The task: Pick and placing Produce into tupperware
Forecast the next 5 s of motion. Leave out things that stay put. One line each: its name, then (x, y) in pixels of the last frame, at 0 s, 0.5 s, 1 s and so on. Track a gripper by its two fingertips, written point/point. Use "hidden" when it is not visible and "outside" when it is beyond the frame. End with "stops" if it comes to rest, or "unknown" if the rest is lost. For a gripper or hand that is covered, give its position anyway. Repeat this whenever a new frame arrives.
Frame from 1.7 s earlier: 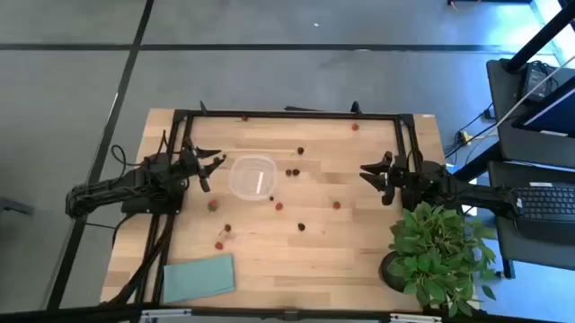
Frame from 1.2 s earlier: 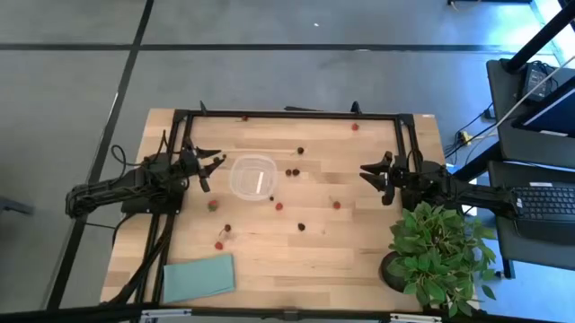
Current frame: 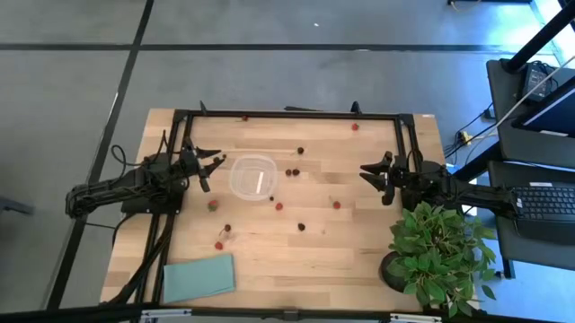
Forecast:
robot's left gripper: (222, 152)/(225, 159) (222, 152)/(225, 159) (222, 152)/(225, 159) (222, 152)/(225, 159) (222, 152)/(225, 159) (222, 151)/(225, 159) (221, 149)/(226, 163) (219, 145)/(226, 158) (210, 143)/(220, 153) (216, 156)/(223, 168) (210, 182)/(217, 194)
robot's right gripper: (360, 174)/(361, 167) (360, 174)/(361, 167) (360, 174)/(361, 167) (360, 174)/(361, 167) (361, 174)/(361, 167) (361, 174)/(361, 167) (361, 174)/(361, 167) (362, 169)/(363, 162) (364, 162)/(366, 155) stops

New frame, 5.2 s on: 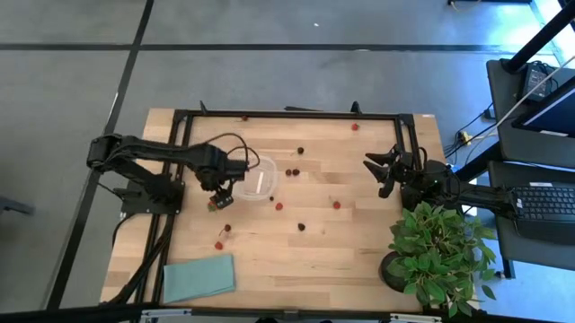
robot's left gripper: (209, 186)/(217, 198) (209, 198)/(219, 209) (207, 200)/(217, 210) (210, 202)/(217, 210) (211, 203)/(215, 208) (216, 200)/(220, 205) (230, 181)/(234, 186) (247, 174)/(250, 180) (248, 174)/(250, 180) (246, 169)/(249, 176) (245, 169)/(248, 177)

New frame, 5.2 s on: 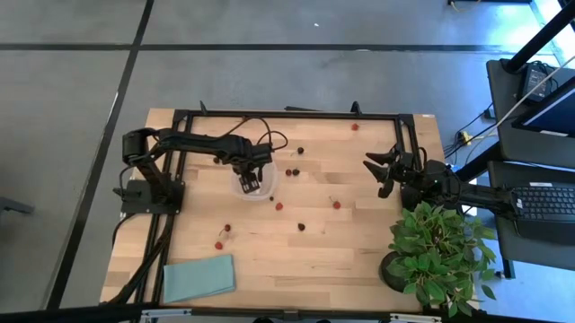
robot's left gripper: (245, 167)/(249, 177) (233, 173)/(239, 183) (230, 193)/(237, 204) (227, 211)/(234, 221) (225, 219)/(233, 229) (224, 220)/(231, 230) (223, 221)/(231, 230) (224, 221)/(230, 229) (225, 222)/(228, 226) (233, 207)/(235, 211) (245, 177)/(246, 180)

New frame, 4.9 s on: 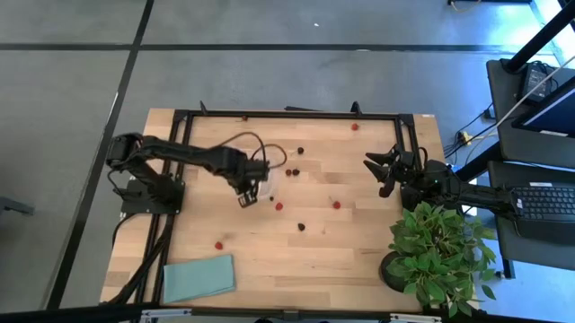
robot's left gripper: (244, 182)/(246, 186) (247, 177)/(249, 180) (251, 176)/(253, 181) (250, 174)/(254, 182) (237, 177)/(243, 186) (226, 209)/(230, 220) (216, 233)/(217, 244) (220, 237)/(221, 248) stops

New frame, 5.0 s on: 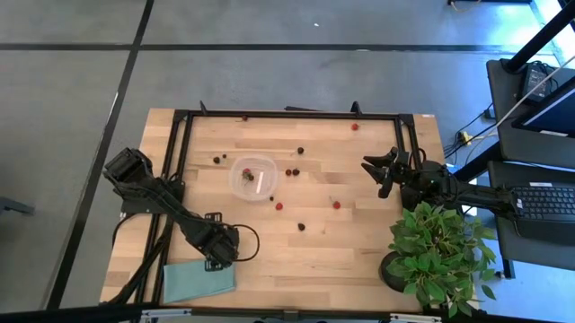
robot's left gripper: (220, 238)/(221, 249) (220, 238)/(220, 249) (220, 240)/(220, 246) (229, 222)/(229, 227) (241, 176)/(243, 181) (253, 169)/(255, 174) (254, 175)/(255, 180) (254, 177)/(256, 182) (254, 176)/(256, 184) (252, 158)/(255, 169) (227, 143)/(231, 153)

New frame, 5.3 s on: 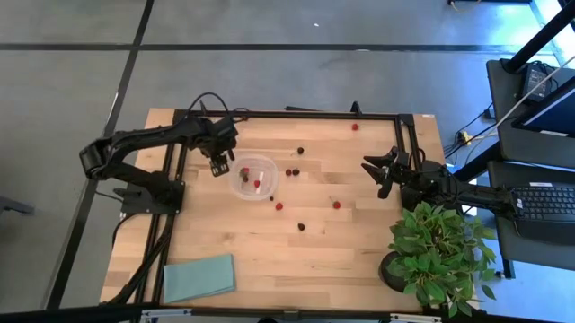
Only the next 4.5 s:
robot's left gripper: (218, 152)/(222, 161) (215, 155)/(219, 163) (216, 155)/(221, 164) (214, 157)/(219, 166) (215, 157)/(220, 165) (216, 158)/(218, 163) (216, 159)/(218, 163) (226, 150)/(229, 155) (249, 167)/(250, 172) (251, 175)/(252, 181)

